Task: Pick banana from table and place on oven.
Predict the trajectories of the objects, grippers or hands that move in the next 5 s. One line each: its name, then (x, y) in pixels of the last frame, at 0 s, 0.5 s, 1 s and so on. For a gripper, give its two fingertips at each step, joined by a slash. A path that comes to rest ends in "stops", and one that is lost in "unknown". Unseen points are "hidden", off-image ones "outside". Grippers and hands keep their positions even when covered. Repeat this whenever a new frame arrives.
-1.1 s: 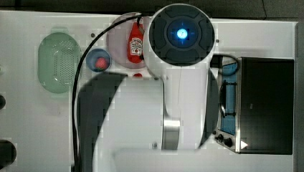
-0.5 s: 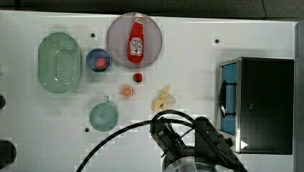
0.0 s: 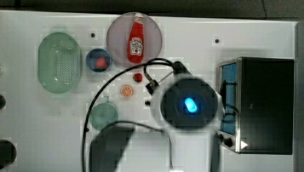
peeled yellow banana: hidden hidden hidden (163, 100) (163, 100) hidden hidden hidden (214, 72) (269, 89) (278, 102)
gripper: (175, 117)/(156, 93) (165, 112)/(151, 95) (168, 101)/(155, 84) (166, 112)/(154, 96) (161, 111)/(154, 103) (158, 105)/(154, 100) (161, 109)/(156, 103) (170, 99)/(163, 90) (205, 94)/(199, 84) (269, 115)/(262, 106) (299, 125)/(287, 113)

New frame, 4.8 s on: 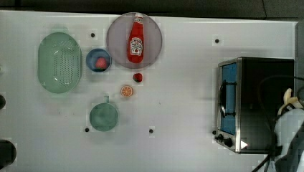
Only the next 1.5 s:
peeled yellow banana: (289, 102) (262, 102) hidden hidden
gripper: (292, 126)/(285, 118) (290, 117)/(271, 102) (280, 112)/(257, 95) (225, 109)/(198, 84)

